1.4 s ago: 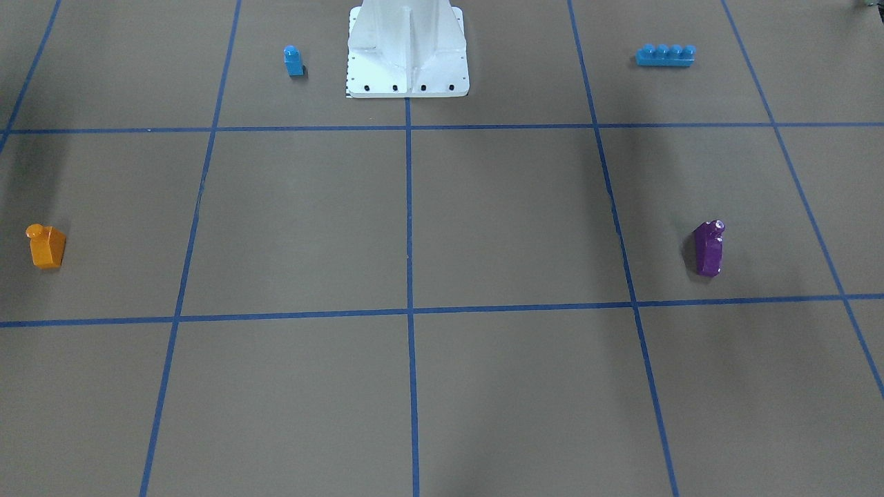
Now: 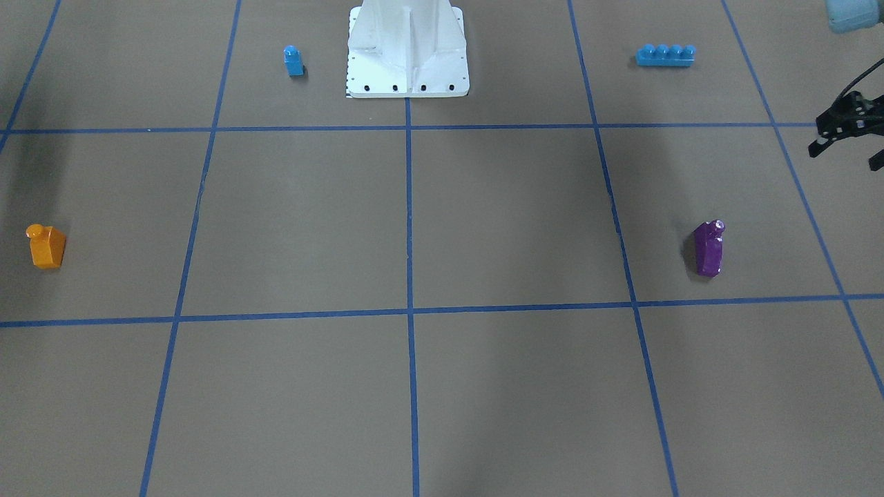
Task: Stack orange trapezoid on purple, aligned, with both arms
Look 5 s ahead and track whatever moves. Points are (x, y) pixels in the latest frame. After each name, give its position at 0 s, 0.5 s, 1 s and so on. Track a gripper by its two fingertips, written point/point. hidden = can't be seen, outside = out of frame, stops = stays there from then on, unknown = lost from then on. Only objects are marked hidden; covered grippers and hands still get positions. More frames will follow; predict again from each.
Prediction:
purple trapezoid block: (709, 248) (709, 248) (709, 248) (709, 248) (709, 248) (708, 247) (706, 238) (651, 243) (556, 258) (461, 274) (410, 280)
robot's left gripper: (870, 168)/(814, 155) (788, 194)/(738, 188) (758, 216)/(709, 210) (739, 234)/(692, 227) (736, 246)/(690, 238) (732, 247)/(691, 239) (715, 239)/(698, 236) (671, 230)/(653, 225) (533, 242)/(513, 234) (447, 271)/(430, 262) (423, 274)/(408, 264)

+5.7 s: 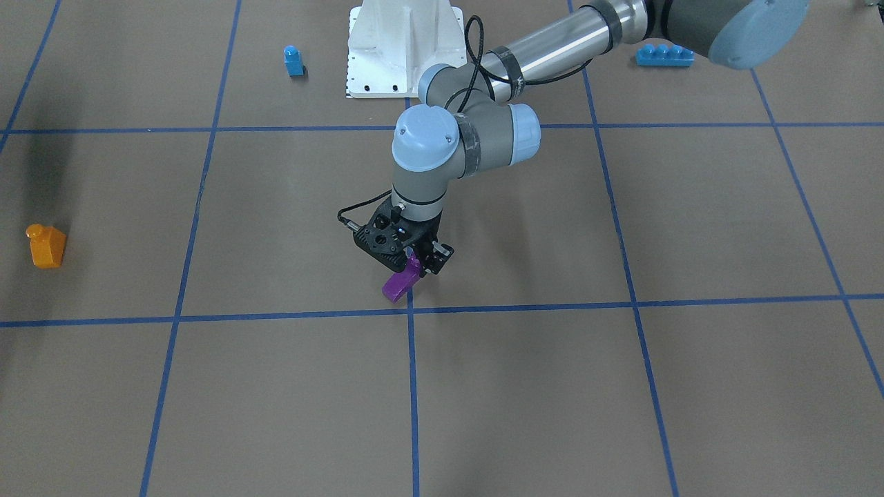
orange trapezoid block: (46, 247) (46, 247) (46, 247) (46, 247) (46, 247) (54, 246) (130, 250) (235, 257) (330, 249) (398, 244) (405, 247)
robot's left gripper: (422, 272)/(398, 255) (426, 278)/(388, 250) (433, 286)/(393, 259) (435, 289)/(395, 261) (436, 290)/(396, 262) (447, 292)/(404, 264) (540, 292)/(490, 263) (698, 288)/(641, 261) (816, 284)/(754, 254) (840, 277)/(778, 248) (844, 276)/(782, 248)
robot's right gripper: outside (18, 225)/outside (49, 236)/outside (68, 241)/(16, 243) (70, 244)/(30, 246) (66, 245)/(48, 245) (112, 259)/(95, 256) (249, 262)/(234, 252) (361, 248)/(349, 234) (409, 251)/(399, 236) (412, 254)/(402, 239)

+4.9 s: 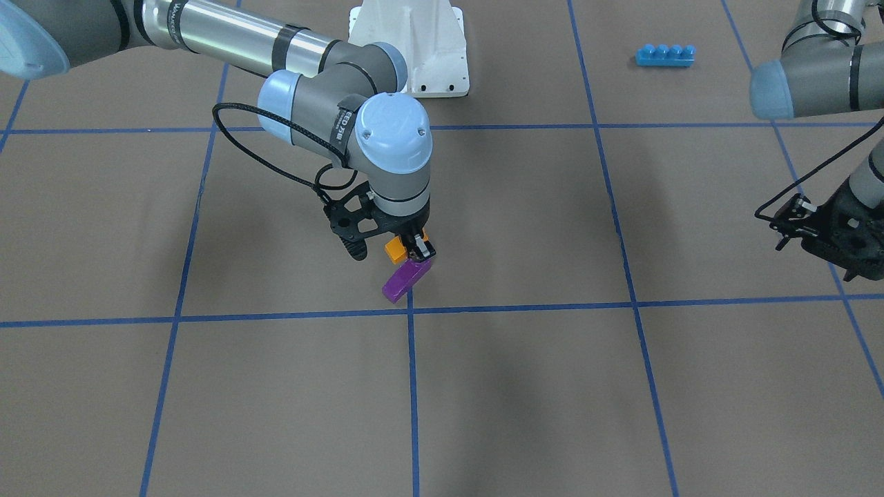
robot's left gripper: (844, 276)/(782, 248) (844, 275)/(782, 247) (844, 274)/(783, 246) (844, 273)/(783, 246) (844, 273)/(783, 246) (844, 273)/(783, 246) (844, 273)/(783, 245) (844, 273)/(783, 245) (850, 273)/(787, 245) outside/(820, 240) outside/(871, 236)
robot's right gripper: (412, 253)/(402, 237) (415, 259)/(405, 244) (414, 263)/(404, 249) (415, 264)/(405, 250) (416, 265)/(406, 251) (416, 270)/(406, 256) (417, 270)/(407, 257) (426, 273)/(405, 248) (431, 265)/(397, 228) (327, 225)/(281, 200) (119, 247)/(59, 237)

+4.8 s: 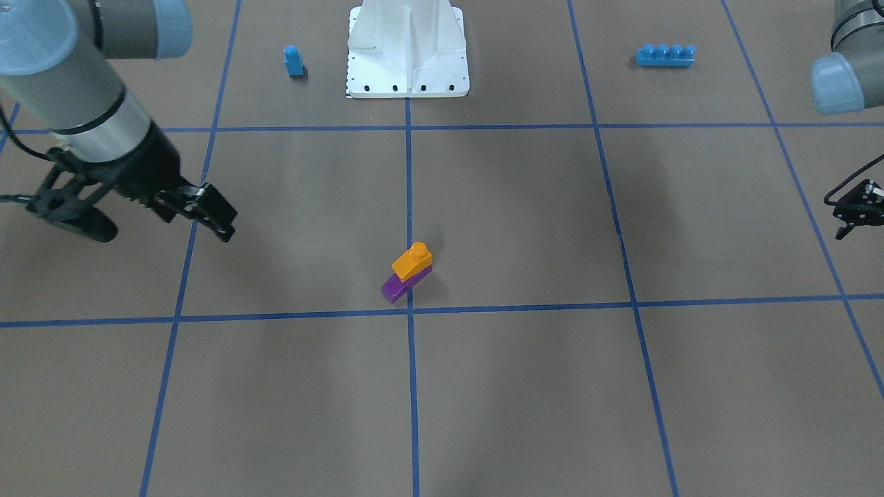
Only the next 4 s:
robot's left gripper: outside/(842, 237) outside outside outside outside outside stops
robot's right gripper: (230, 234)/(177, 217) (11, 242)/outside outside outside outside outside outside outside outside

